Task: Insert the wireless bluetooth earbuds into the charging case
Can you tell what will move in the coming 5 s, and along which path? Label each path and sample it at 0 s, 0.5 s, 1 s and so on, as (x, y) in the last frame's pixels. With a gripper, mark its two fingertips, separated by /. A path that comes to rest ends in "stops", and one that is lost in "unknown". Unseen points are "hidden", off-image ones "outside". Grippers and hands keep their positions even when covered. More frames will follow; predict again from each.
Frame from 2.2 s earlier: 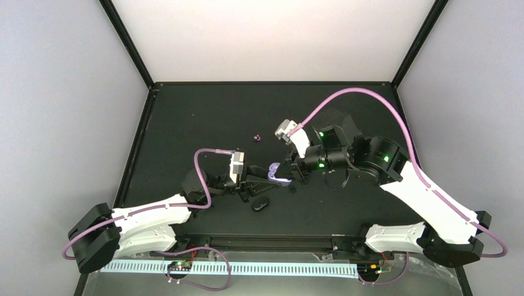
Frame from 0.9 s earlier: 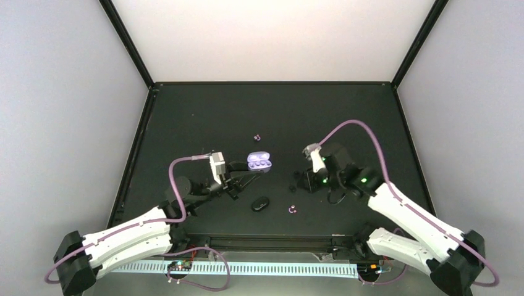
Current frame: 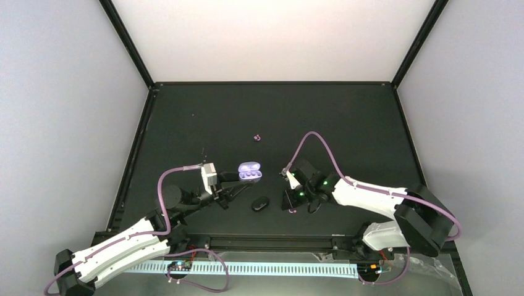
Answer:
lavender charging case: (250, 172) (250, 172) (251, 173) (251, 174) (251, 174) (251, 174) (258, 165) (266, 153) (271, 145) stops
purple earbud: (292, 209) hidden hidden (298, 210) (298, 208) (297, 206) (293, 184) (286, 155) (277, 142) stops
left gripper: (248, 174)/(251, 183) (249, 174)/(252, 184) (250, 175)/(253, 185) (250, 176)/(253, 186) (250, 176)/(253, 186) (250, 177)/(253, 186) (255, 168)/(259, 177) (262, 156)/(267, 166) (266, 148)/(272, 158) stops
right gripper: (283, 209)/(293, 209) (289, 212)/(297, 212) (292, 211)/(299, 213) (295, 208)/(300, 210) (295, 207)/(299, 208) (296, 206)/(299, 207) (292, 183)/(294, 185) (287, 153)/(289, 157) (277, 139)/(279, 144) stops

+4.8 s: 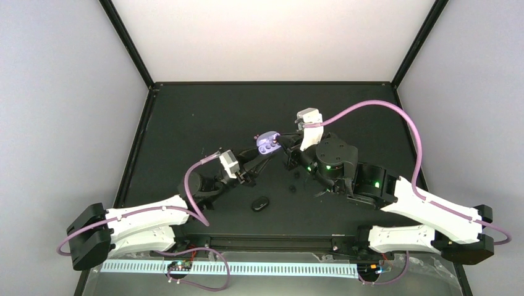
purple earbud: (276, 139) (274, 139) (273, 139) (272, 138) (273, 139) (275, 140) (274, 140) (273, 140) (271, 145) (272, 149) (272, 150)

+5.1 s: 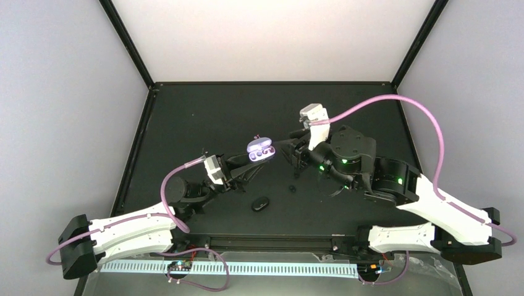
lavender charging case: (260, 150) (235, 156) (219, 162) stops
purple earbud: (271, 150) (247, 155) (229, 160) stops
left gripper: (257, 153)/(264, 164) (232, 159)/(238, 170) (216, 165)/(223, 176) stops
right gripper: (274, 142)/(275, 146) (287, 136)/(289, 141) (255, 137)/(262, 140) (257, 131)/(266, 137) (255, 133)/(266, 139) (253, 139)/(264, 144) (250, 142)/(261, 147) (248, 141)/(259, 145) (246, 140)/(257, 144) (243, 140)/(253, 144) (243, 143)/(253, 146)

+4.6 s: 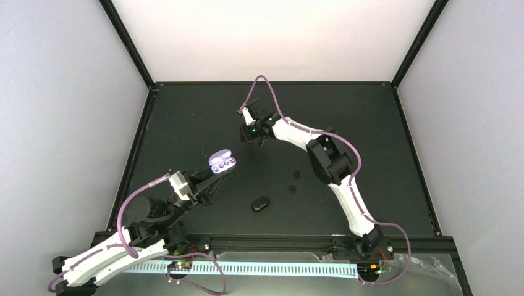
purple earbud: hidden hidden (254, 152) (256, 155) (256, 155) (256, 156) (252, 159) (248, 162) (248, 162) (248, 162) hidden
right gripper: (242, 141)/(251, 144) (243, 144)/(253, 146) (249, 150)/(259, 153) (251, 150)/(262, 155) (250, 151)/(261, 156) (249, 153)/(260, 158) (245, 157)/(257, 162) (241, 161)/(252, 165) stops

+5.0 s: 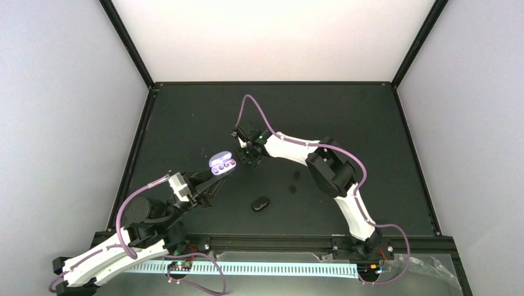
lavender charging case: (223, 164) (223, 164) (223, 164) (242, 159) (257, 158) (273, 158) (273, 160) (274, 161) stops
purple earbud: (232, 163) (233, 163) (233, 163) (251, 159) (266, 158) (281, 158) hidden hidden hidden hidden hidden
left gripper: (219, 167)/(227, 177) (219, 167)/(227, 177) (219, 167)/(227, 177) (237, 163)/(244, 172) (253, 162)/(260, 171) (268, 160)/(274, 169) (268, 162)/(275, 171) (269, 163)/(276, 172) stops
right gripper: (242, 164)/(251, 166) (245, 164)/(250, 165) (248, 164)/(252, 166) (289, 158)/(291, 163) (289, 157)/(291, 162) (285, 155)/(287, 160) (275, 159)/(278, 164) (270, 163)/(273, 167) stops

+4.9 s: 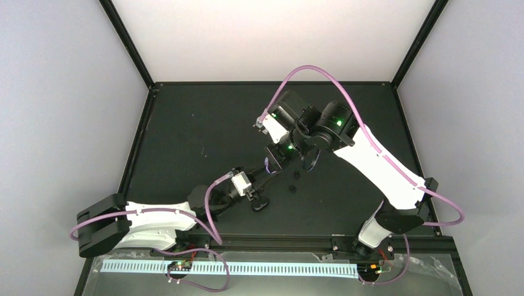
lavender charging case: (276, 163) (276, 163) (276, 163) (276, 163) (273, 159) (264, 157) (251, 158) (246, 159) (246, 160) (246, 161) (250, 154)
purple earbud: hidden hidden hidden hidden (279, 156) (272, 157) (259, 157) (254, 159) (255, 160) (255, 161) (258, 152)
purple earbud: hidden hidden hidden (280, 170) (308, 220) (321, 242) (321, 242) (321, 242) (321, 243) (321, 243) (310, 212)
left gripper: (271, 165)/(278, 174) (271, 165)/(278, 174) (271, 165)/(278, 174) (271, 165)/(278, 174) (268, 161)/(275, 170) (259, 160)/(266, 169) (246, 162)/(254, 170) (241, 163)/(249, 171) (242, 164)/(249, 172) (242, 166)/(250, 173) (245, 159)/(254, 166)
right gripper: (269, 166)/(273, 170) (269, 167)/(273, 171) (269, 166)/(274, 170) (269, 164)/(275, 168) (274, 154)/(279, 159) (287, 174)/(293, 177) (307, 214)/(315, 216) (318, 237)/(326, 239) (318, 240)/(326, 242) (319, 242)/(326, 243) (308, 210)/(313, 214)

